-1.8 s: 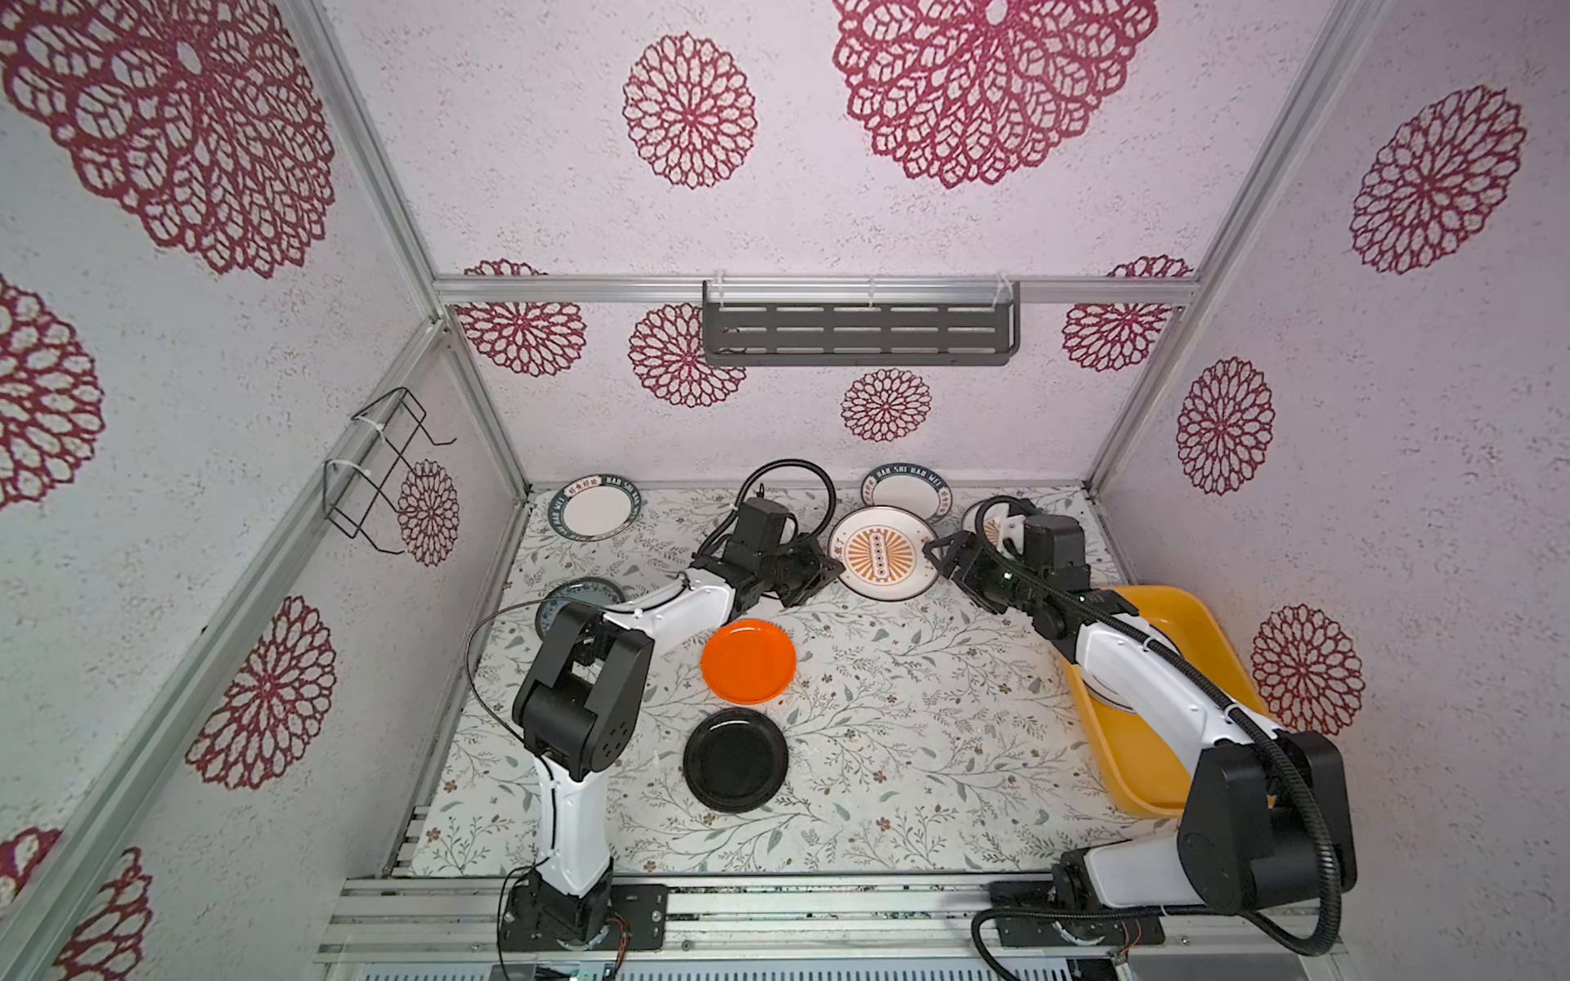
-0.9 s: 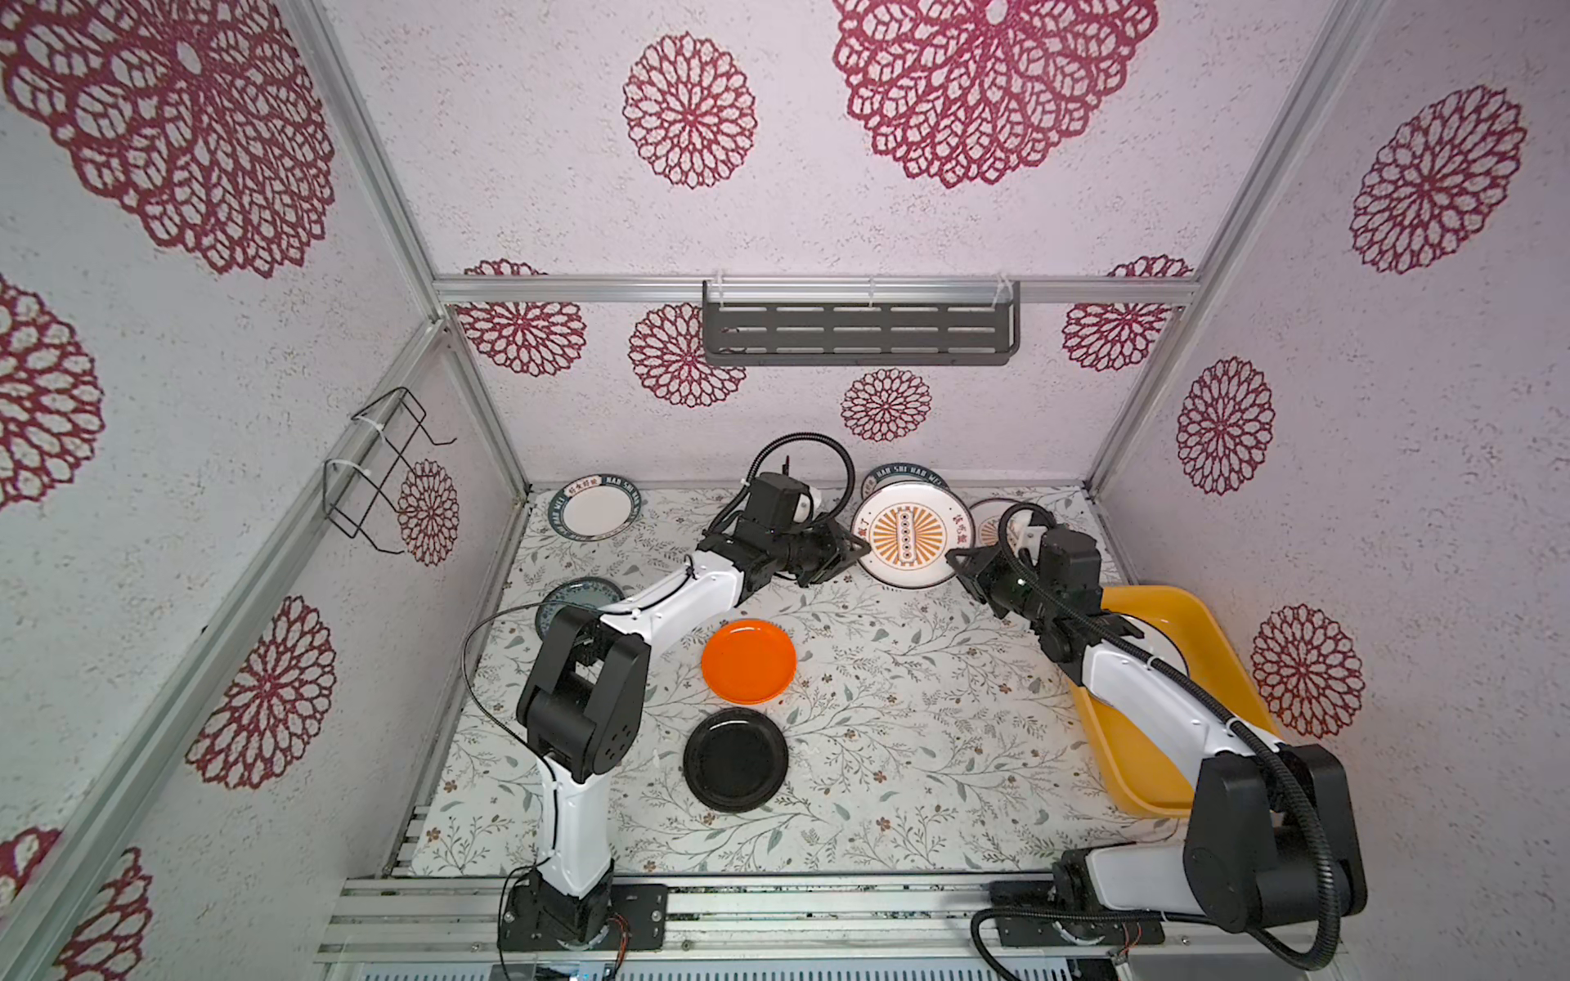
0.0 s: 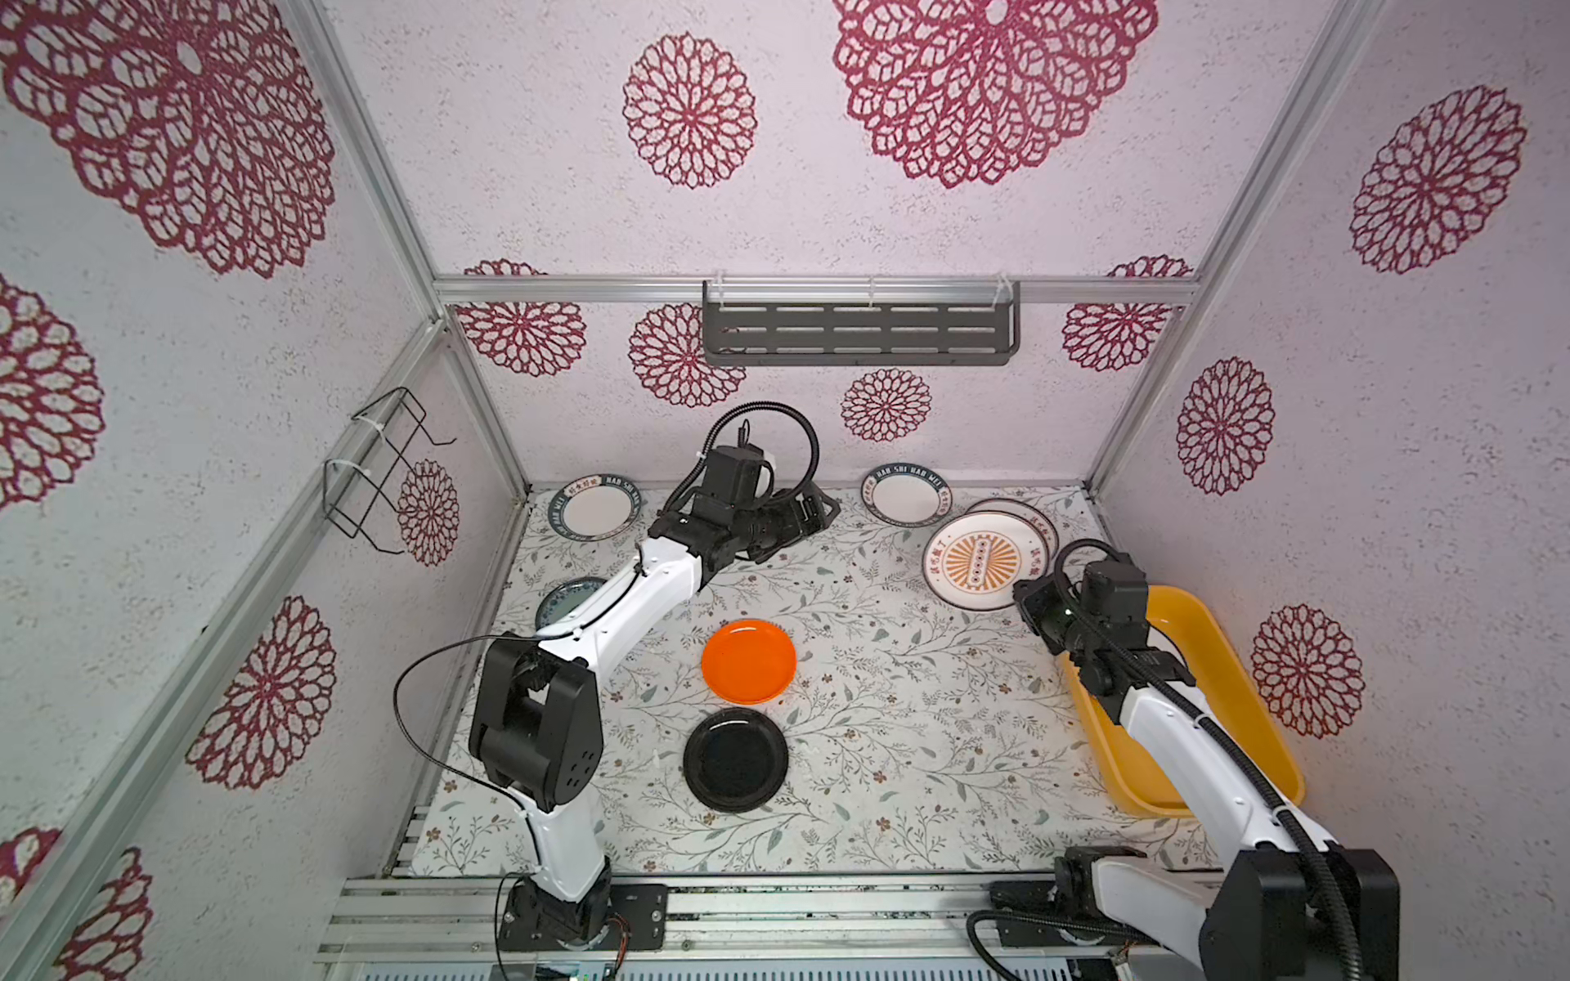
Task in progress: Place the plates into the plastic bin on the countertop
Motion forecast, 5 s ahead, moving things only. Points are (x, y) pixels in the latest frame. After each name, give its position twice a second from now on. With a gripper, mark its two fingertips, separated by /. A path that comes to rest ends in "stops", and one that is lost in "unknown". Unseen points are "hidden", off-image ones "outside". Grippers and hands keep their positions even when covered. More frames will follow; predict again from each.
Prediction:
white plate with orange sunburst: (984, 559) (1094, 596) (1141, 630) (1131, 640) stops
robot's left gripper: (792, 532)/(837, 507) (772, 540)/(818, 514) (770, 547)/(815, 519) (772, 537)/(817, 508) (775, 533)/(820, 504) (768, 538)/(814, 509) (691, 575)/(735, 539) (628, 608)/(660, 560) (618, 581)/(643, 529) (620, 558)/(644, 509) (611, 556)/(629, 508)
robot's right gripper: (1019, 582)/(1020, 583) (1124, 625)/(1124, 626) (1167, 657)/(1167, 659) (1158, 665)/(1158, 666) (1155, 655)/(1160, 677) (1168, 643)/(1185, 689) (1152, 619)/(1180, 675) (1064, 577)/(1094, 621) (978, 582)/(1008, 613) (973, 553)/(1003, 585) (938, 502)/(966, 533)

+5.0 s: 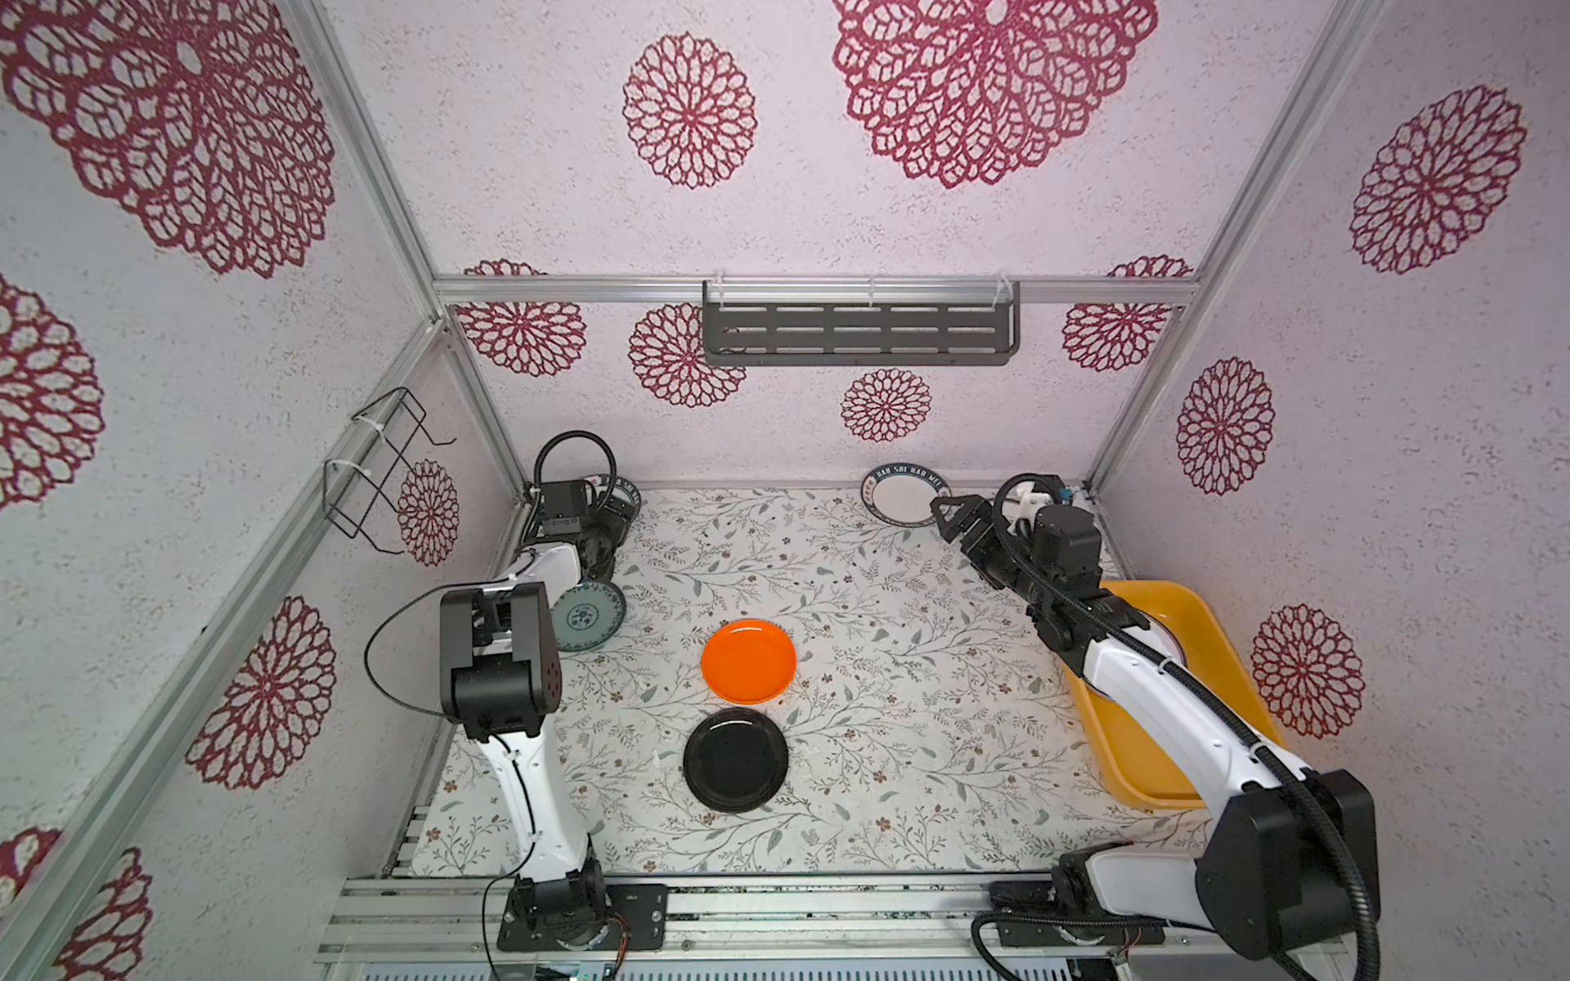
white plate with green rim: (594, 508) (596, 508) (597, 507) (600, 506) (611, 509) (684, 496) (755, 497) (796, 504) (797, 518) (841, 526) (951, 523)
robot's left gripper: (611, 556)/(629, 508) (587, 561)/(597, 514) (578, 544)/(584, 504) (585, 538)/(586, 524) (593, 538)/(593, 535) (657, 530)/(658, 527) (738, 520)/(739, 517) (754, 522)/(755, 519) (750, 531)/(763, 511) (713, 521)/(748, 490) (719, 508)/(758, 485)
robot's right gripper: (938, 502)/(966, 533) (901, 475)/(929, 508) (882, 474)/(910, 508) (873, 469)/(899, 504) (870, 483)/(896, 518) (861, 508)/(888, 542) (840, 493)/(864, 523) (835, 504)/(844, 515) (840, 519)/(840, 520) (864, 542)/(865, 542) (1005, 527)/(1006, 527)

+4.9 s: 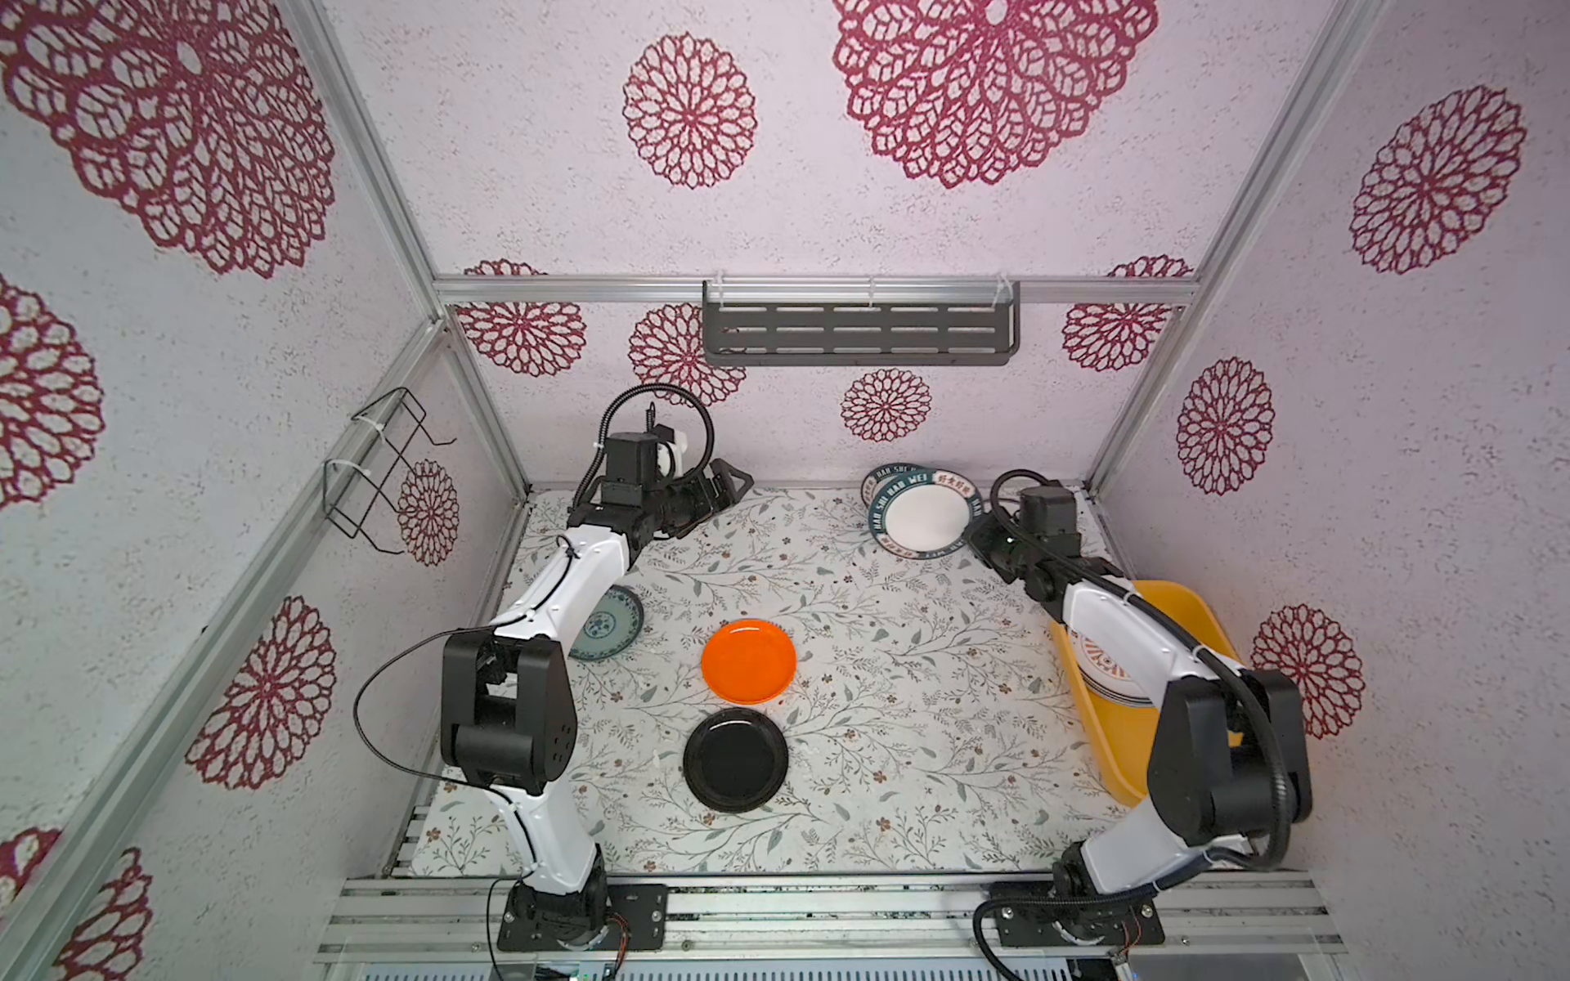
white plate with green rim: (925, 513) (1057, 566) (1133, 619) (1138, 647) (1133, 644) stops
robot's left gripper: (714, 506)/(752, 481) (730, 495)/(771, 477) (730, 479)/(772, 461) (730, 483)/(771, 463) (725, 497)/(766, 471) (676, 495)/(733, 475) (691, 494)/(748, 472) (720, 486)/(775, 467) (727, 488)/(781, 470) (731, 499)/(784, 478) (757, 494)/(805, 475)
robot's right gripper: (971, 524)/(972, 525) (1117, 575)/(1118, 575) (1175, 650)/(1175, 651) (1179, 678)/(1179, 678) (1171, 674)/(1171, 674) (1168, 668)/(1168, 668) (1166, 665)/(1167, 666) (1169, 663)/(1173, 676) (1164, 657)/(1184, 709) (1149, 615)/(1179, 668) (1068, 554)/(1093, 599)

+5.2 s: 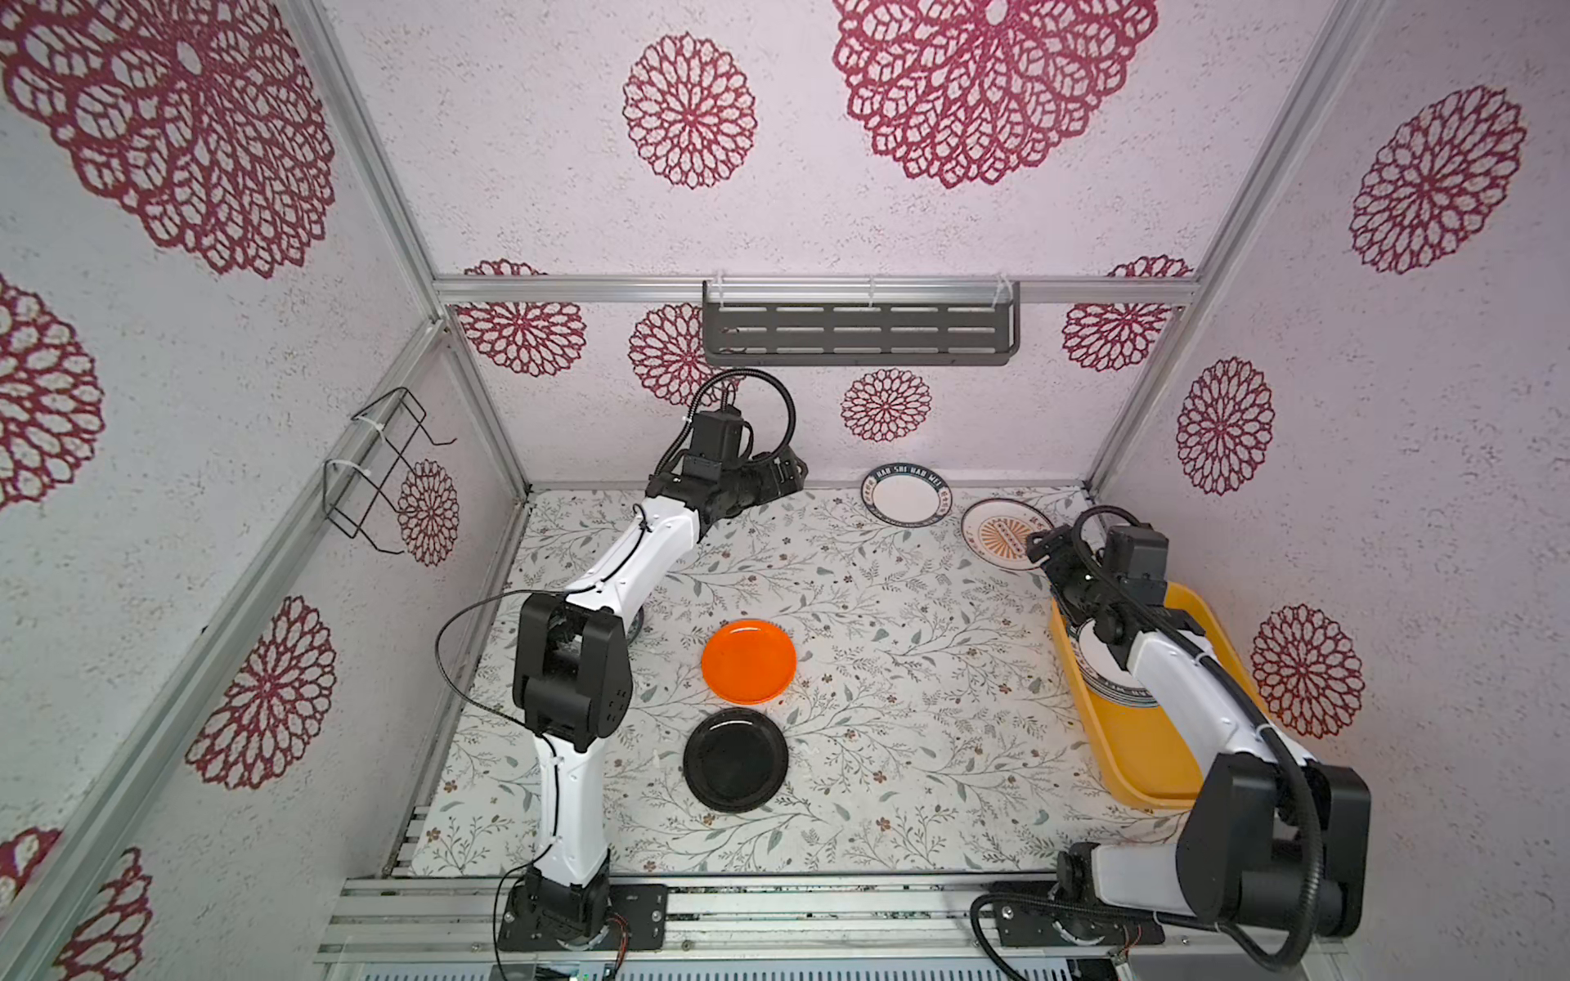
white plate with green rim: (905, 495) (905, 495) (905, 495) (905, 496) (901, 508) (896, 520) (897, 516) (957, 503) (1028, 548) (1099, 607) (1154, 655)
robot's left gripper: (757, 486)/(804, 467) (728, 470)/(773, 451) (720, 483)/(766, 467) (707, 485)/(752, 467) (697, 491)/(741, 472) (707, 503)/(749, 482) (717, 513)/(755, 489) (750, 516)/(789, 494) (801, 499)/(842, 488) (811, 518)/(853, 512) (802, 526)/(846, 520)
robot's right gripper: (1031, 535)/(1054, 576) (949, 509)/(966, 540) (925, 502)/(936, 527) (926, 503)/(929, 517) (929, 514)/(929, 515) (926, 534)/(926, 535) (931, 531)/(931, 532) (987, 530)/(987, 530) (1086, 567)/(1086, 568) (1165, 646)/(1165, 647) (1180, 687)/(1180, 688)

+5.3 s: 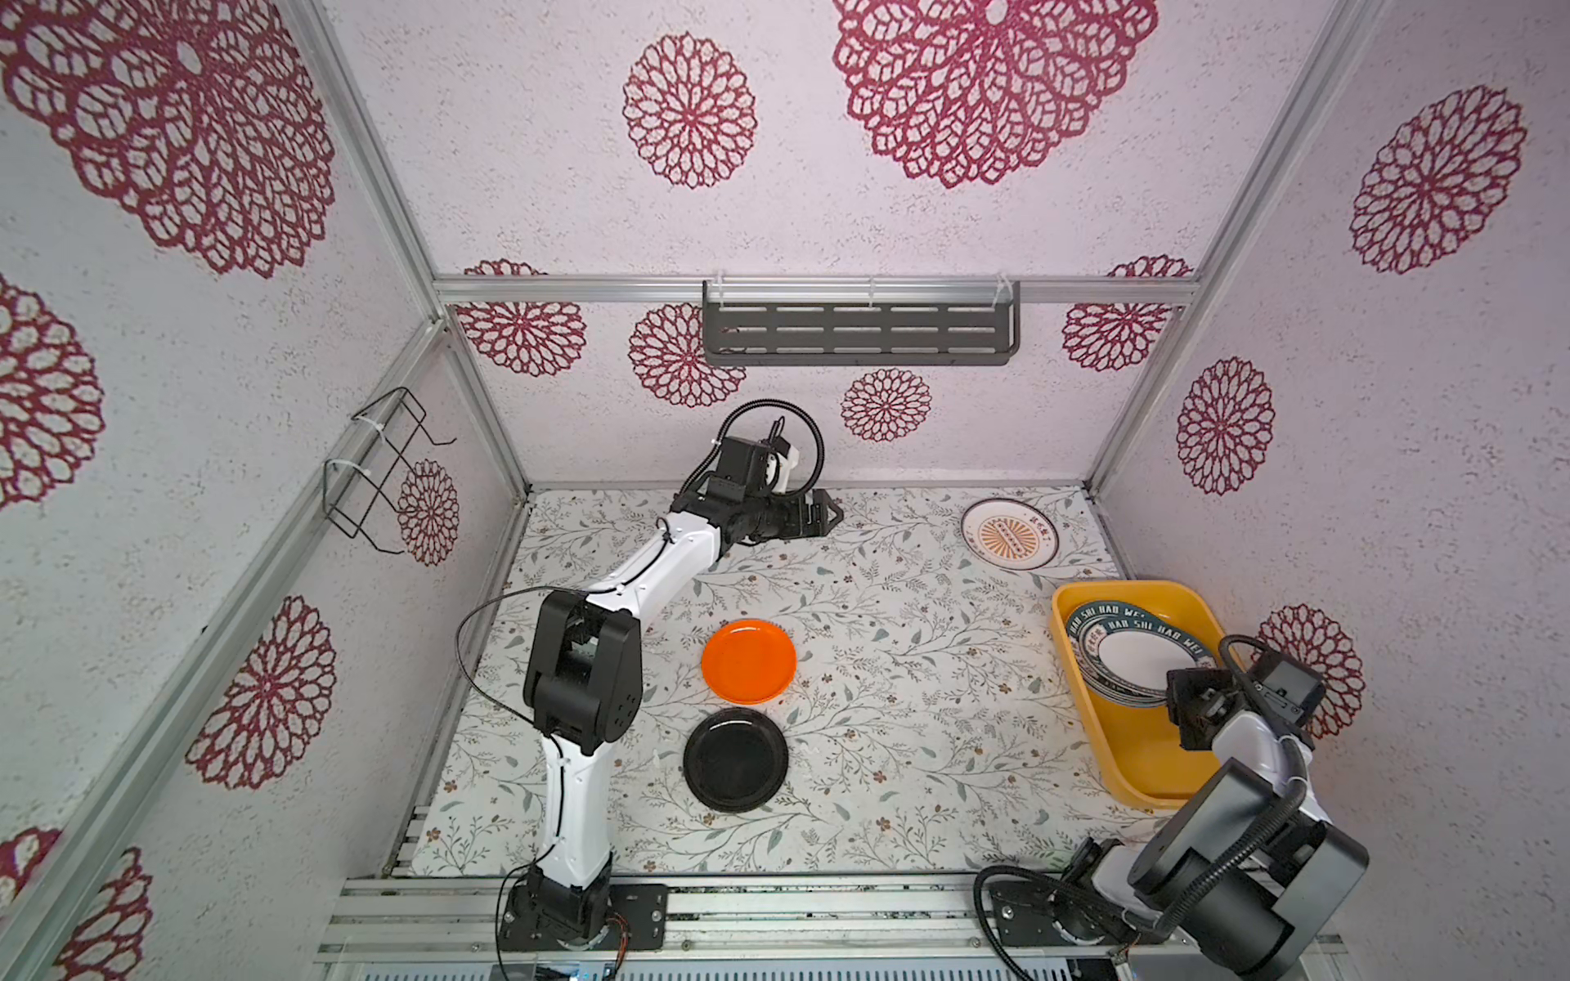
white plate with orange sunburst: (1008, 532) (1008, 532) (1008, 532) (1008, 532) (1008, 532) (1008, 531) (1006, 527) (1004, 523) (1008, 514) (1020, 498) (1042, 499)
robot's left gripper: (798, 521)/(843, 515) (795, 516)/(841, 508) (788, 489)/(828, 473) (777, 485)/(815, 467) (755, 496)/(800, 485) (726, 480)/(773, 467) (719, 470)/(766, 456) (712, 477)/(759, 463) (710, 475)/(758, 461) (723, 486)/(770, 474) (756, 507)/(805, 501)
robot's right gripper: (1176, 686)/(1176, 687) (1170, 665)/(1173, 686) (1190, 615)/(1208, 667) (1076, 525)/(1100, 569) (993, 517)/(1004, 556) (1001, 528)/(1000, 564) (1001, 531)/(998, 557) (999, 546)/(998, 551) (1000, 545)/(1000, 546) (1003, 523)/(1003, 524) (1048, 530)/(1048, 531)

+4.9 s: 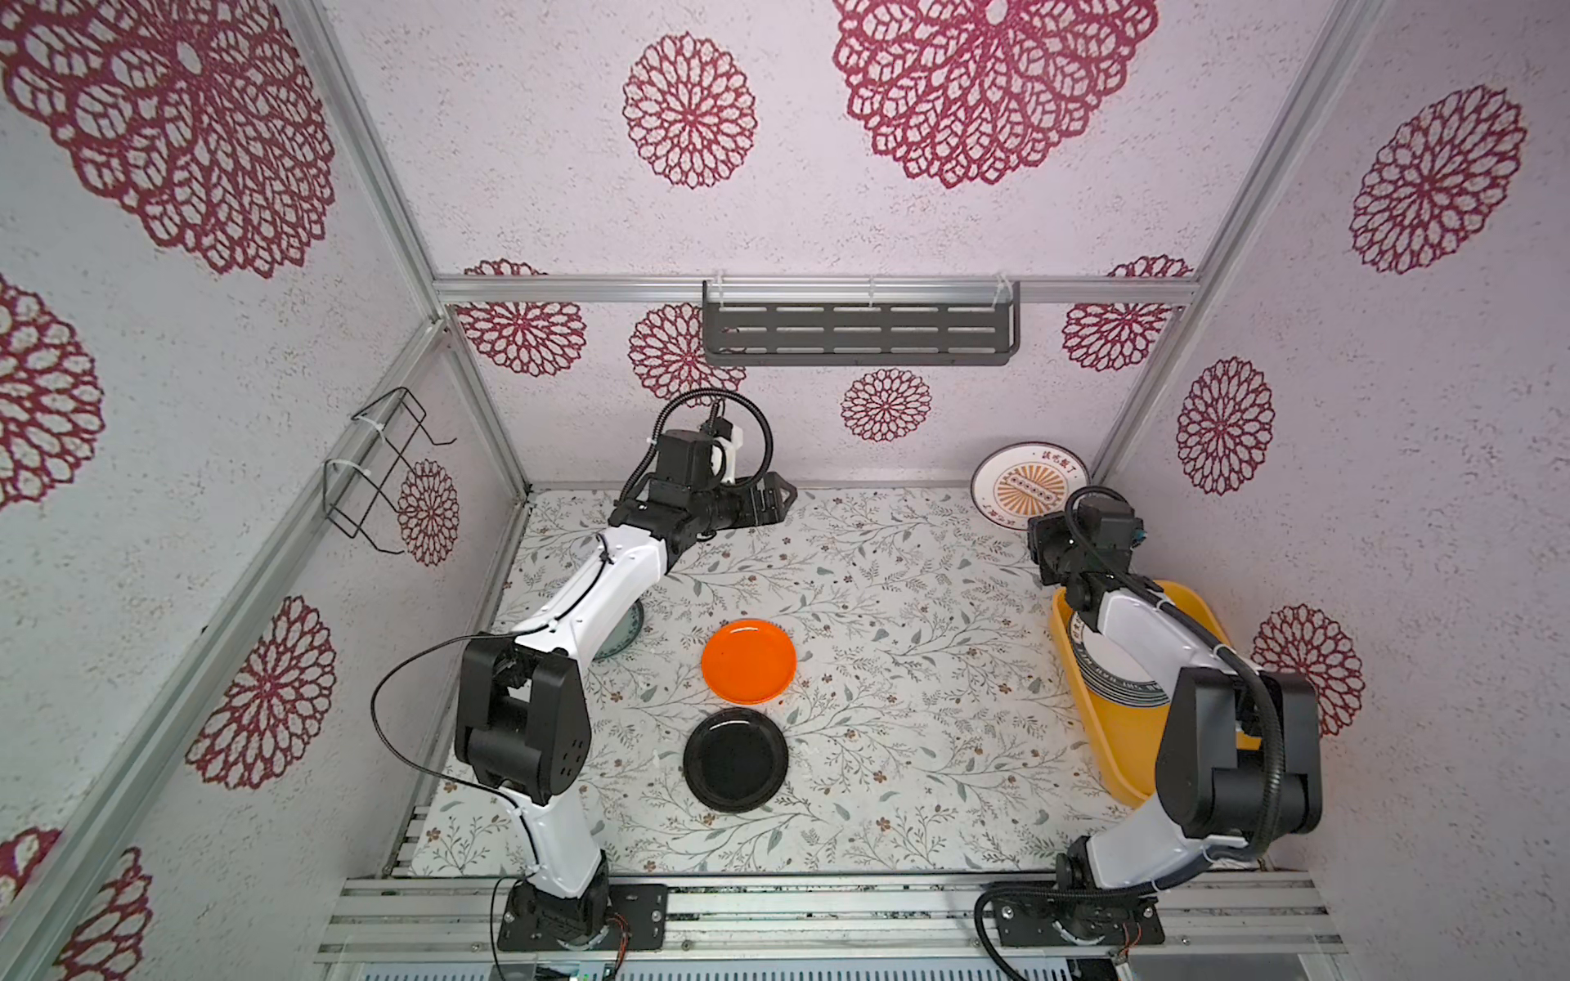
white plate with orange sunburst: (1030, 486) (1089, 551) (1129, 607) (1137, 629) (1134, 631) (1129, 637) (1129, 638) (1129, 638) (1129, 638) hidden hidden
robot's left gripper: (748, 500)/(796, 493) (785, 503)/(834, 503) (784, 510)/(834, 511) (777, 509)/(828, 511) (775, 508)/(827, 510) (774, 509)/(826, 511) (728, 541)/(777, 531) (692, 611)/(740, 591) (594, 643)/(629, 596) (554, 664)/(572, 617) (563, 668)/(576, 636)
robot's right gripper: (1037, 521)/(1037, 522) (1116, 598)/(1116, 598) (1132, 646)/(1132, 647) (1140, 659)/(1140, 660) (1139, 654)/(1140, 666) (1144, 642)/(1150, 686) (1087, 555)/(1109, 598) (939, 519)/(975, 549) (864, 488)/(897, 510) stops

